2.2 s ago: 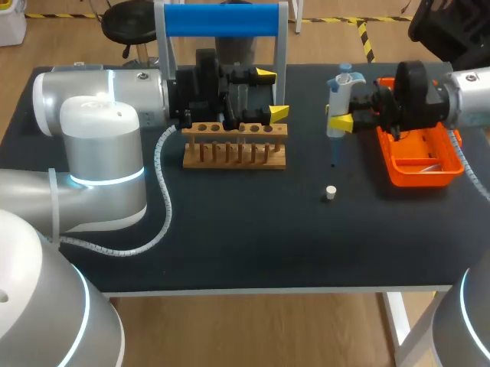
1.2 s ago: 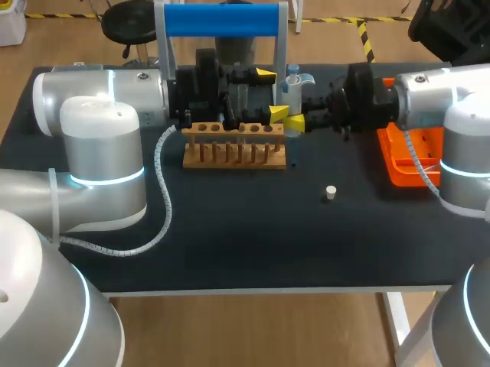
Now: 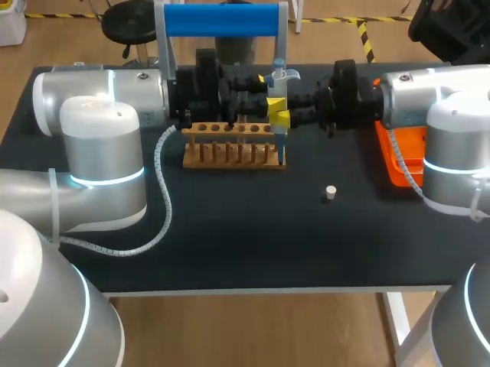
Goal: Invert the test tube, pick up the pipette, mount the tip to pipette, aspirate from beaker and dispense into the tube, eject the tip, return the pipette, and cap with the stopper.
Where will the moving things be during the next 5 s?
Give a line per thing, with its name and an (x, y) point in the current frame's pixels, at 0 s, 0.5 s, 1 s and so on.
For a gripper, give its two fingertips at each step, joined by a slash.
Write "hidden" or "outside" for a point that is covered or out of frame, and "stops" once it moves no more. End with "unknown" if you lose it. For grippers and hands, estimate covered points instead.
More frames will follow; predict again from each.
robot's right gripper: (266, 116)/(265, 108) (264, 115)/(263, 108) (263, 115)/(262, 108) (270, 122)/(266, 99) (318, 116)/(316, 90) (318, 78)/(322, 51) (290, 56)/(297, 29) (269, 45)/(279, 20) (263, 41)/(273, 16) stops

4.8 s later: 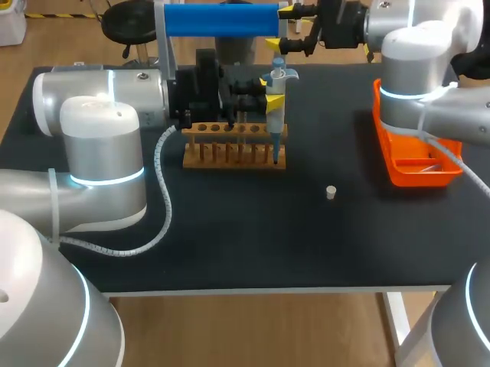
white and blue pipette: (276, 103) (276, 103) (276, 103) (276, 103) (276, 103) (268, 99) (230, 92) (200, 80) (195, 68) (196, 66) (192, 63)
robot's left gripper: (281, 88)/(284, 96) (281, 88)/(284, 96) (281, 88)/(284, 96) (281, 88)/(284, 96) (281, 88)/(284, 96) (275, 84)/(278, 92) (234, 78)/(238, 85) (199, 66)/(205, 72) (193, 49)/(200, 54) stops

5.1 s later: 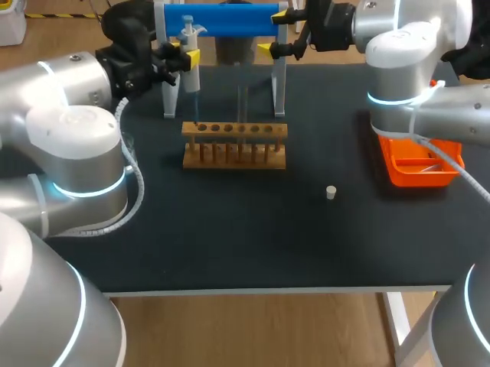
white and blue pipette: (191, 63) (188, 54) (185, 45) (183, 40) (183, 36) (183, 31) (185, 23) (187, 15) hidden hidden hidden
robot's left gripper: (189, 47)/(197, 51) (180, 33)/(188, 37) (180, 26)/(189, 29) (179, 25)/(189, 27) (177, 21)/(187, 23) (178, 18)/(188, 19) (178, 16)/(188, 17) (180, 14)/(190, 15) (182, 13)/(192, 13) (183, 16)/(193, 16) (182, 20)/(192, 20)

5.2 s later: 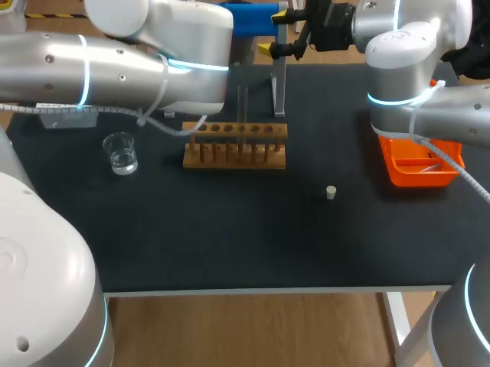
robot's left gripper: (183, 20)/(193, 20) (177, 20)/(202, 20) (173, 11)/(208, 10) outside/(213, 0) (178, 1)/(209, 15) (183, 29)/(204, 51) (200, 48)/(210, 70) (214, 59)/(222, 83) (228, 66)/(233, 92) (239, 75)/(245, 100) (244, 90)/(252, 114)

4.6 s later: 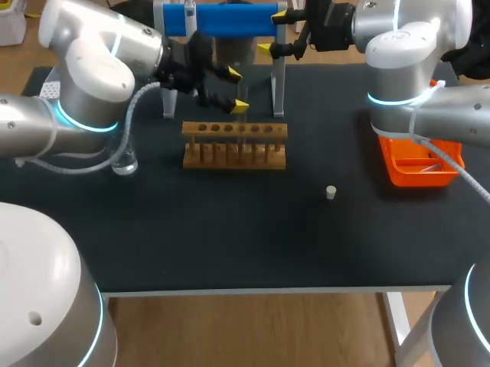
robot's left gripper: (241, 80)/(247, 105) (245, 91)/(253, 115) (249, 95)/(255, 119) (251, 96)/(256, 121) (252, 97)/(257, 122) stops
robot's right gripper: (257, 47)/(269, 22) (257, 47)/(269, 22) (257, 47)/(269, 22) (257, 47)/(269, 22) (257, 47)/(269, 22) (257, 47)/(269, 22) (257, 47)/(269, 22) (257, 47)/(269, 22) (257, 47)/(269, 22) (259, 49)/(271, 24) (306, 70)/(317, 43)

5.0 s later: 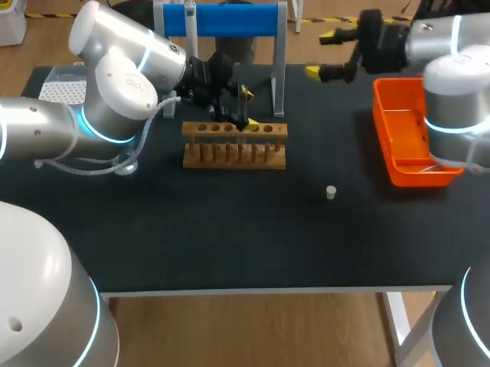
robot's right gripper: (306, 70)/(317, 43) (348, 115)/(359, 87) (362, 157)/(373, 129) (350, 181)/(363, 154) (342, 192)/(355, 165) (332, 200)/(347, 174) (329, 204)/(345, 179) (325, 203)/(340, 181) (323, 201)/(336, 183) (322, 197)/(335, 181) (323, 196)/(331, 184)

